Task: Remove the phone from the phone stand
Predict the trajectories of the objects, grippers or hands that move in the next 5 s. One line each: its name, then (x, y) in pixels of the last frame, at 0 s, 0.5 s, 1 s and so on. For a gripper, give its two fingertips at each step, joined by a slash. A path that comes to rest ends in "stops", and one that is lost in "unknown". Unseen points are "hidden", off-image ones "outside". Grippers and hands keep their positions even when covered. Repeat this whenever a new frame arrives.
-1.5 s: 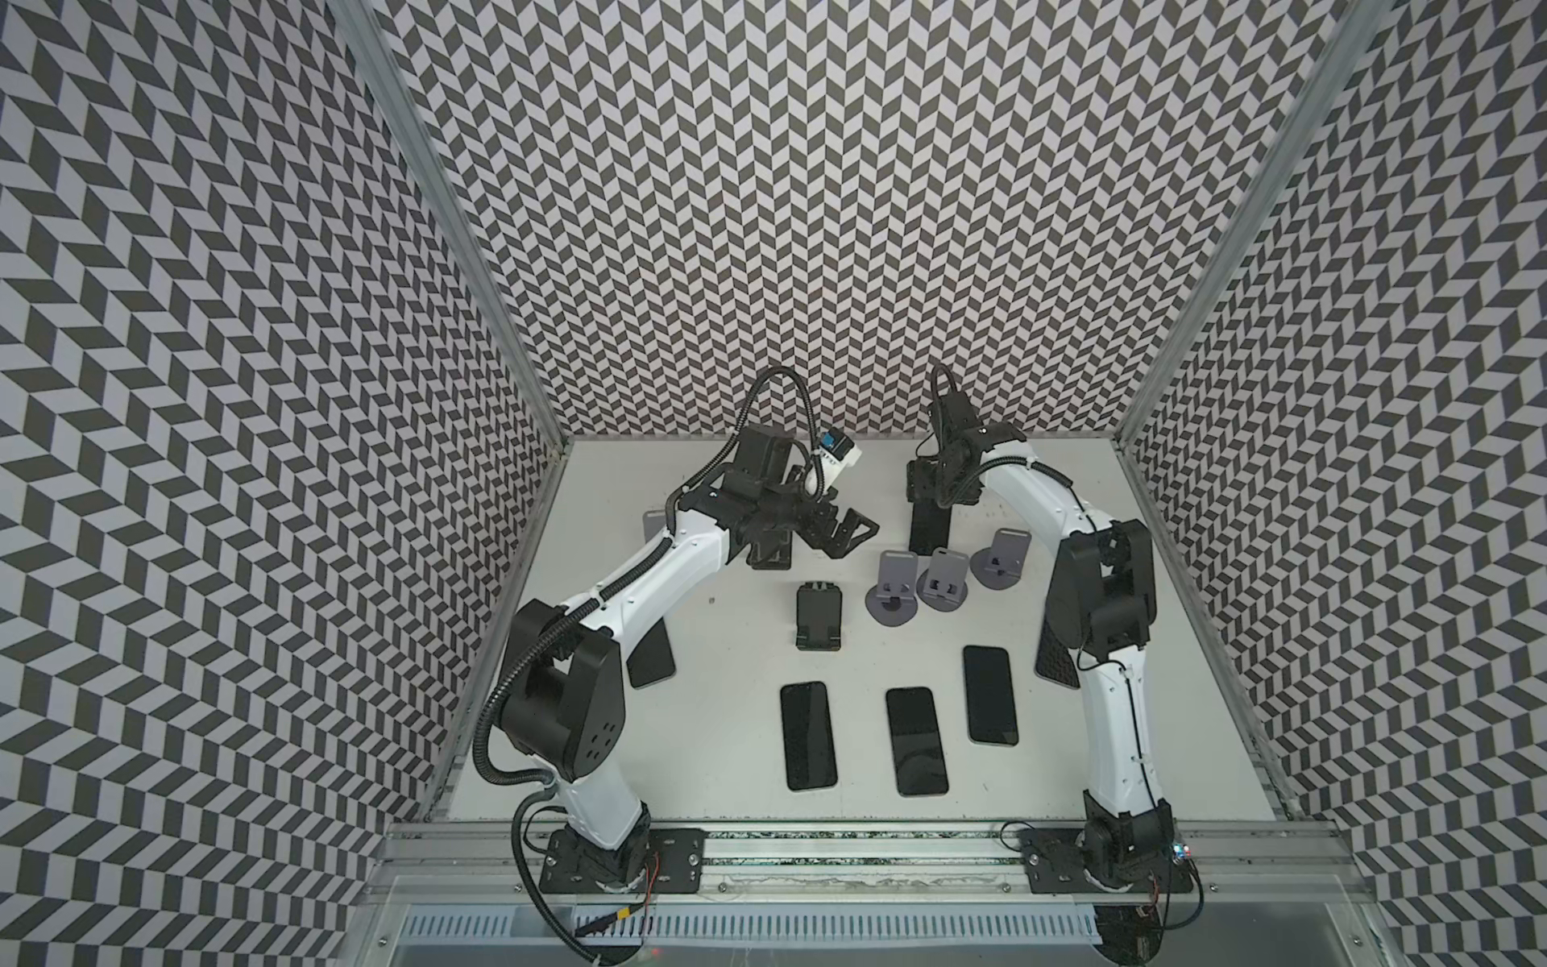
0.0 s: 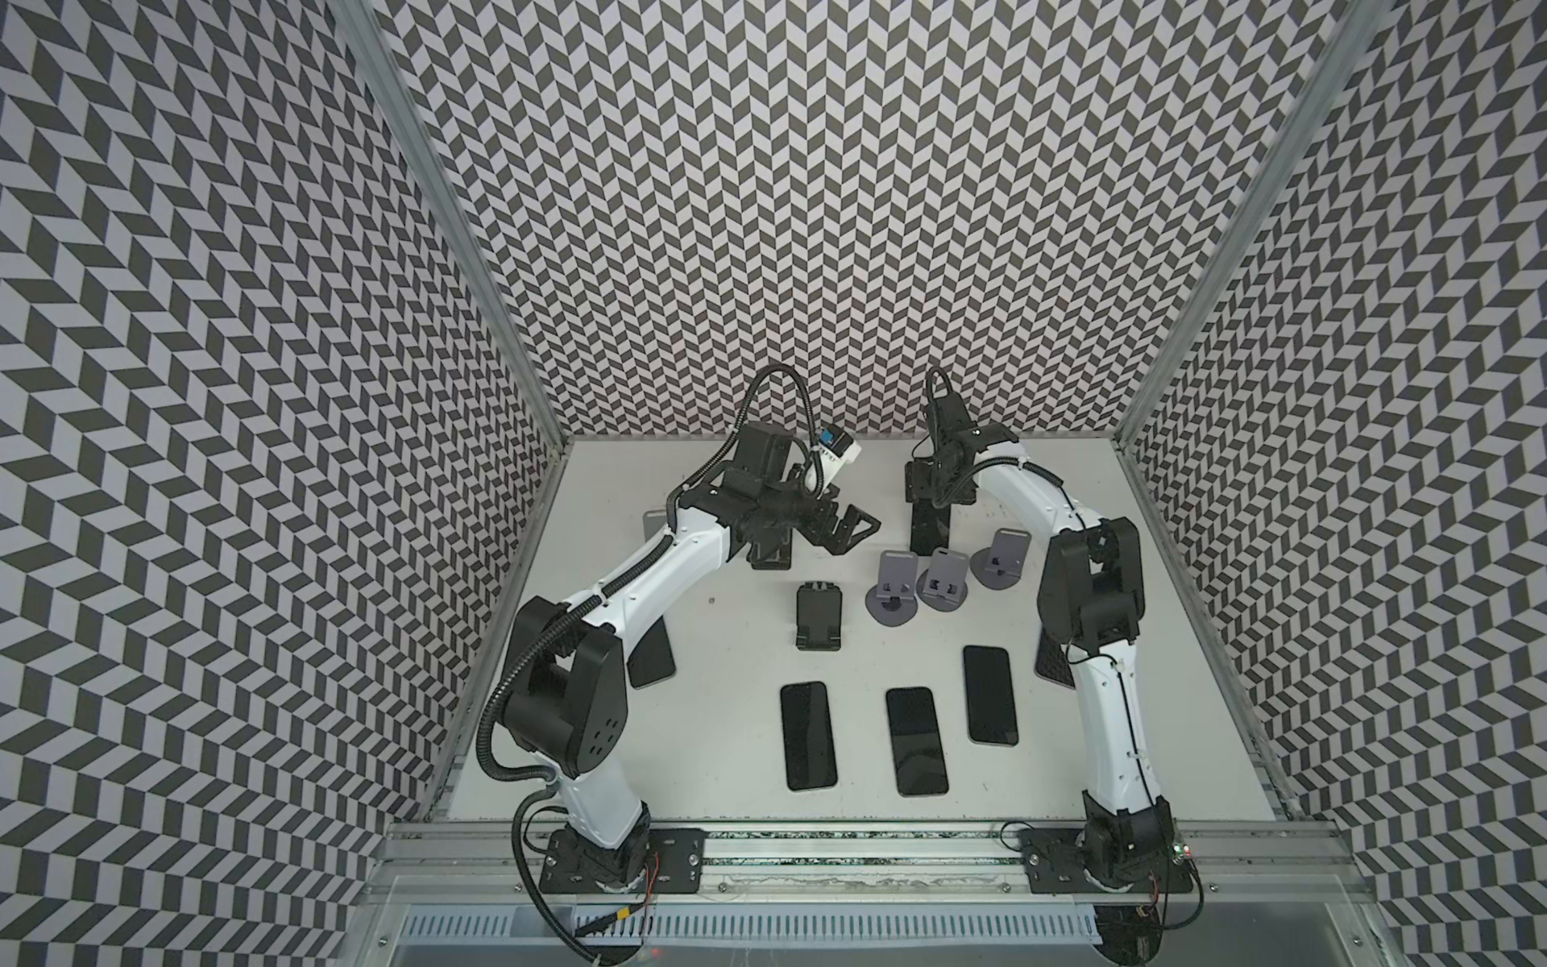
left gripper: (882, 525)/(848, 551) (878, 522)/(844, 550) (875, 520)/(841, 549) (874, 518)/(840, 547) (873, 516)/(839, 545) (873, 515)/(839, 544) (872, 511)/(838, 540) (855, 485)/(823, 518) (787, 457)/(763, 499) (710, 480)/(700, 526) (685, 491)/(686, 536)
right gripper: (911, 505)/(950, 508) (910, 507)/(948, 509) (909, 509)/(948, 512) (910, 515)/(949, 517) (911, 521)/(951, 522) (910, 524)/(954, 525) (905, 515)/(959, 519) (919, 482)/(966, 489) (973, 464)/(1015, 474) (1037, 509)/(1071, 531) (1045, 534)/(1069, 560)

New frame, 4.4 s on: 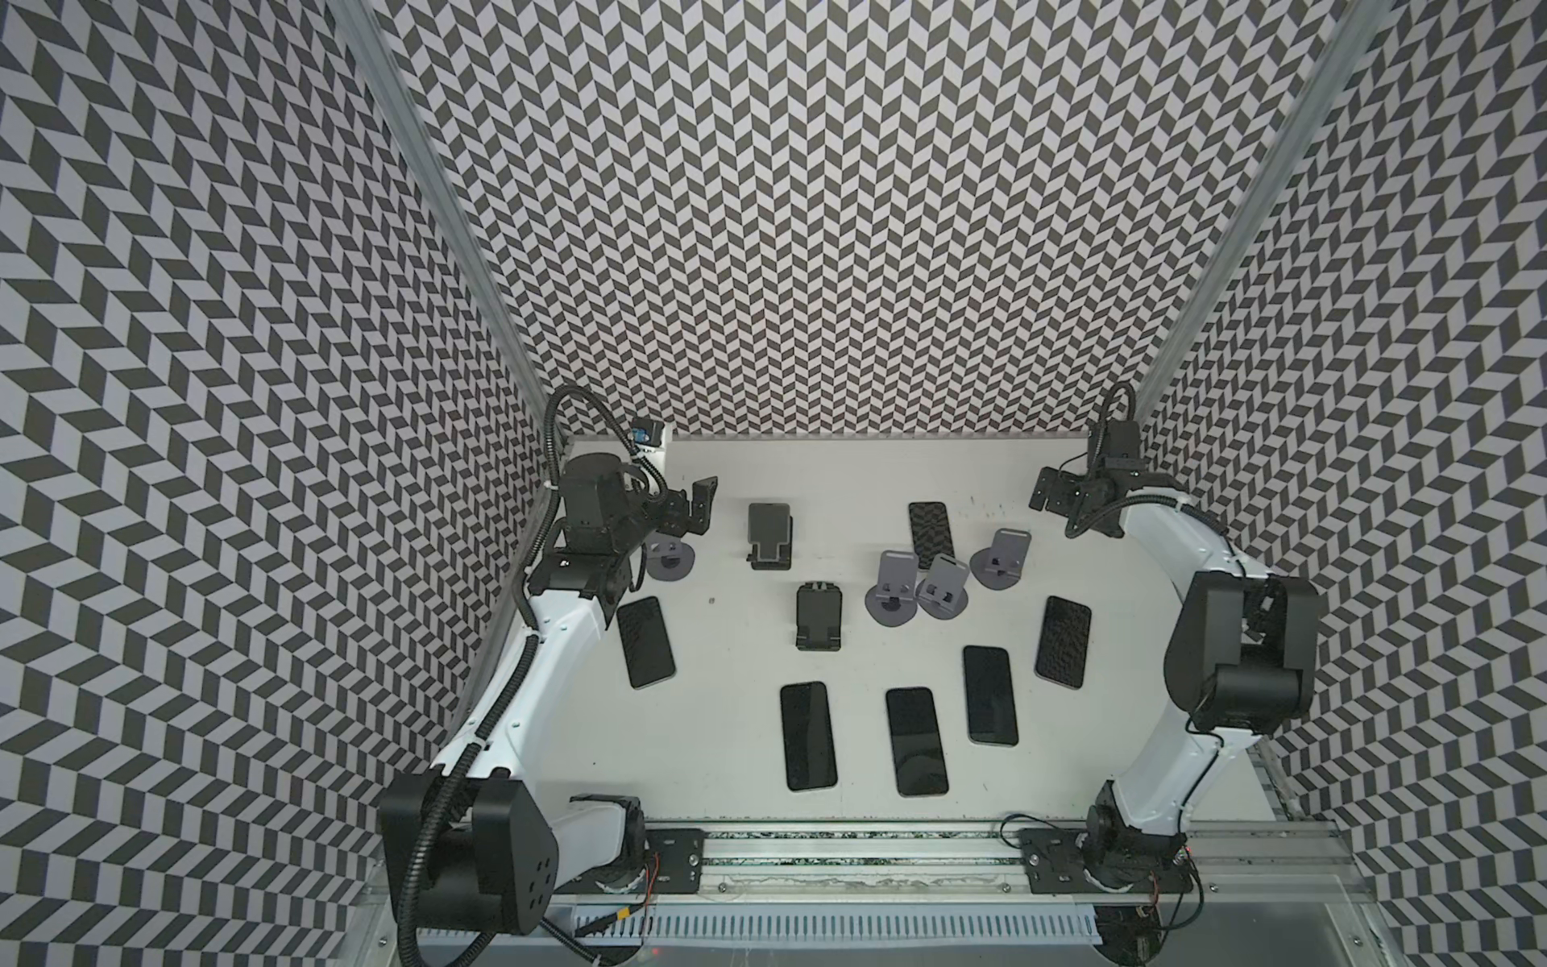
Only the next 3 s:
left gripper: (715, 479)/(703, 525) (686, 483)/(686, 529) (679, 519)/(682, 563) (671, 554)/(678, 598) stops
right gripper: (1034, 503)/(1071, 525) (1047, 532)/(1073, 556) (1040, 545)/(1055, 578) (1033, 558)/(1036, 600) (1030, 551)/(1028, 597) stops

